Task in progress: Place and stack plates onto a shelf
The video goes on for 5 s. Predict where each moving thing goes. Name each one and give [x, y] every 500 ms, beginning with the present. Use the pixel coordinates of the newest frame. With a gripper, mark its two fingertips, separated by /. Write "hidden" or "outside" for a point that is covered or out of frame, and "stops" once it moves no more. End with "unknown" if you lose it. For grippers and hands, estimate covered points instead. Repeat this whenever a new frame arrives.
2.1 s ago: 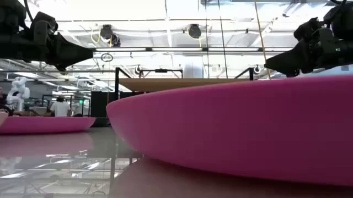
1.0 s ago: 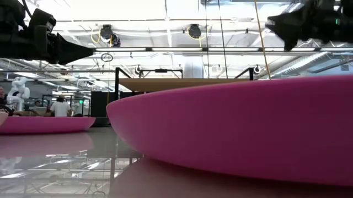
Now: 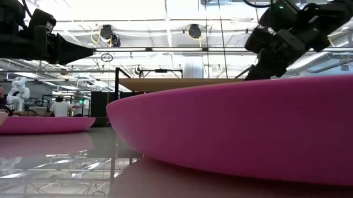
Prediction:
pink plate: [254, 128] [254, 128] [254, 128] [248, 124] [243, 120] stops
beige plate: hidden hidden hidden hidden [188, 63] [196, 67] [201, 69] [200, 70] hidden hidden hidden
robot's left gripper: [93, 53]/[92, 51] [93, 53]/[92, 51] [93, 53]/[92, 51] [93, 53]/[92, 51] [93, 52]/[92, 51] [93, 48]/[92, 46] [93, 48]/[92, 46] [93, 48]/[92, 46] [93, 48]/[92, 46] [92, 47]/[90, 42] [94, 50]/[92, 46]
robot's right gripper: [241, 84]/[238, 88] [228, 108]/[227, 111] [225, 118]/[225, 120] [223, 116]/[223, 116] [201, 61]/[201, 61] [223, 55]/[223, 55] [224, 78]/[224, 78] [227, 76]/[227, 76] [227, 66]/[230, 67] [225, 23]/[226, 27] [227, 29]/[227, 33]

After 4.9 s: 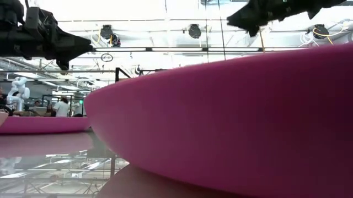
dark green plate: hidden hidden hidden hidden hidden hidden hidden hidden [69, 96] [97, 55] [139, 36]
robot's left gripper: [93, 48]/[91, 43] [100, 66]/[100, 62] [91, 80]/[92, 79] [83, 82]/[86, 82] [72, 97]/[76, 97] [77, 113]/[80, 114] [76, 120]/[79, 122] [79, 122]/[80, 122] [88, 89]/[88, 89] [111, 44]/[111, 44] [151, 26]/[151, 26]
robot's right gripper: [227, 21]/[227, 26] [229, 36]/[229, 40] [230, 34]/[229, 38] [230, 33]/[229, 37] [229, 30]/[228, 35] [229, 30]/[228, 34] [229, 30]/[228, 34] [229, 30]/[228, 35] [229, 30]/[228, 35] [229, 29]/[228, 33] outside/[241, 6]

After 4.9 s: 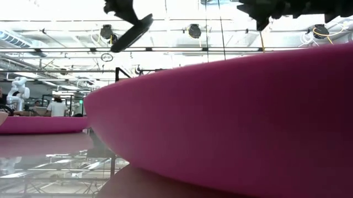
dark green plate: [132, 34] [166, 42] [200, 50] [203, 66] [202, 70] stops
robot's left gripper: [142, 26]/[142, 26] [187, 32]/[187, 32] [206, 48]/[206, 48] [204, 48]/[205, 49] outside outside outside outside outside stops
robot's right gripper: [240, 0]/[237, 7] outside/[249, 4] outside/[250, 3] outside/[250, 3] [254, 6]/[251, 12] [253, 11]/[250, 17] [248, 18]/[245, 24] [264, 56]/[262, 60] [285, 90]/[284, 90] [281, 107]/[283, 106] [271, 111]/[274, 109]

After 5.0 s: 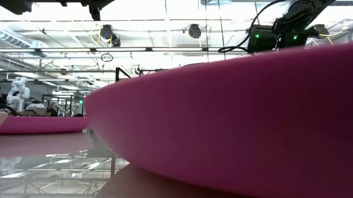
purple plate: hidden hidden hidden hidden hidden [238, 51] [221, 59] [204, 67] stops
robot's left gripper: outside outside outside outside outside outside outside outside [118, 54]/[118, 52] [82, 113]/[84, 112] [87, 106]/[88, 105]
robot's right gripper: [271, 111]/[274, 109] [272, 115]/[275, 113] [279, 125]/[281, 122] [276, 119]/[277, 119] [266, 79]/[266, 79] [223, 30]/[223, 30] [209, 55]/[209, 55] [211, 46]/[211, 47] [227, 2]/[223, 7] [230, 7]/[227, 12] [230, 6]/[227, 11]

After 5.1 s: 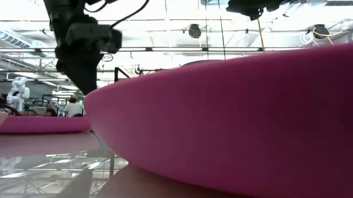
pink plate: [48, 125] [48, 125] [47, 124] [102, 74] [173, 19] [199, 36] [208, 50] [205, 59] [205, 62] stops
robot's left gripper: [93, 99]/[95, 98] [80, 115]/[81, 115] [72, 125]/[73, 126] [95, 49]/[95, 48] [172, 12]/[172, 12] [195, 35]/[195, 35] [202, 48]/[202, 49] [198, 46]/[199, 48] outside outside outside
robot's right gripper: [230, 6]/[227, 11] [230, 7]/[227, 12] [231, 9]/[227, 14] outside outside outside outside outside outside outside outside/[237, 3]

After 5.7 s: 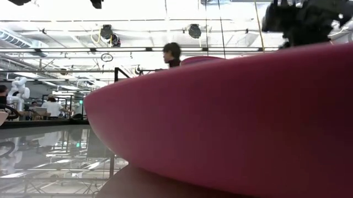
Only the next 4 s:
robot's right gripper: [283, 77]/[279, 82] [301, 116]/[298, 117] [299, 119]/[297, 120] [298, 110]/[296, 113] [304, 123]/[302, 124] [304, 123]/[303, 124] [305, 111]/[305, 111] [262, 34]/[262, 34] outside

